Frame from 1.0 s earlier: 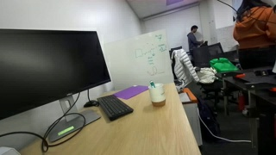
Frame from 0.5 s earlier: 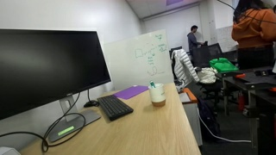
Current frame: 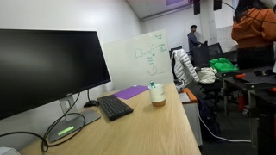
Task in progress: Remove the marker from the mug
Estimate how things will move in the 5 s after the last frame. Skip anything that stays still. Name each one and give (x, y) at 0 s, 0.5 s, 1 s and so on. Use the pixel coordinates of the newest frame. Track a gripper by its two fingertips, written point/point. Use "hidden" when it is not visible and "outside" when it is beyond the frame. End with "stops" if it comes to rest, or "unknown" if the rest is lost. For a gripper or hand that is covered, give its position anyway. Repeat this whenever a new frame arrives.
gripper: (196, 15)/(215, 10) (174, 43)/(192, 42) (162, 50)/(180, 50) (160, 50)/(178, 50) (159, 64)/(176, 61) (152, 78)/(165, 72) (150, 82)/(158, 77) (153, 86)/(160, 81) (153, 89)/(160, 84) (149, 90)/(156, 85) (152, 90)/(155, 89)

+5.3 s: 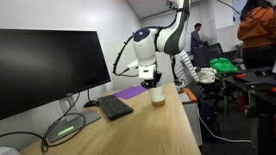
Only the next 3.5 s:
green and white marker: (156, 92) (155, 80) (154, 78) (147, 97) (140, 119) (138, 139) (137, 148) (138, 147)
gripper: (152, 90)/(155, 88) (150, 80)/(153, 78) (151, 73)/(154, 72) (140, 94)/(144, 92) (132, 118)/(136, 115) (126, 131)/(135, 125) (120, 117)/(139, 104) (125, 93)/(144, 82)

